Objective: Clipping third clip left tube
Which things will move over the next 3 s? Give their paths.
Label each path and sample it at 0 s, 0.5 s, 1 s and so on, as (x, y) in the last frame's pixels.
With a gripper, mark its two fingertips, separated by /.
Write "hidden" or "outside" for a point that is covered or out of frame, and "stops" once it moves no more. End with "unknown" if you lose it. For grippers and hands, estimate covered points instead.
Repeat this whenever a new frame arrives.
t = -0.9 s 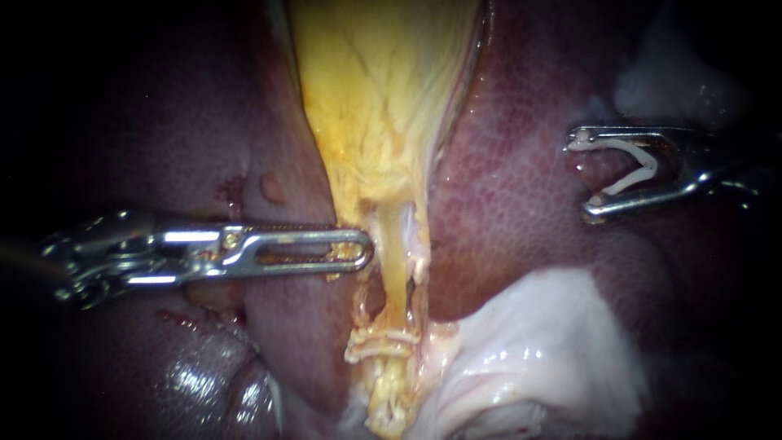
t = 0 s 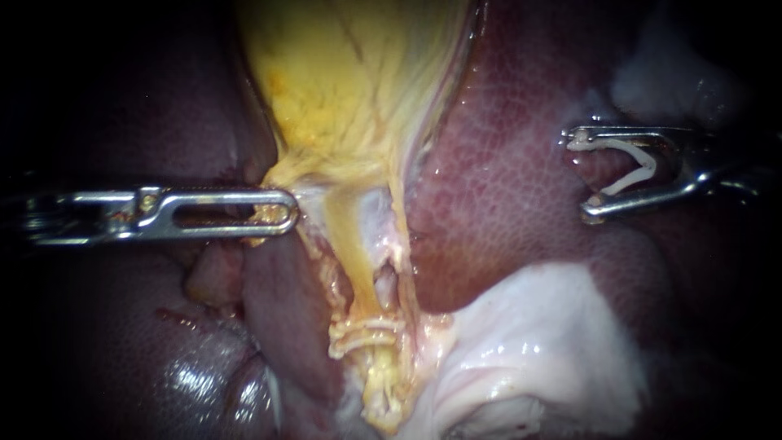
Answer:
white surgical clip: (616, 167) (542, 215) (467, 263) (403, 304) (375, 318) (356, 315) (355, 286)
right gripper: (566, 138)/(583, 214) (500, 186)/(507, 258) (434, 233)/(432, 303) (374, 275)/(367, 342) (335, 294)/(345, 358) (314, 293)/(328, 355) (311, 267)/(326, 324)

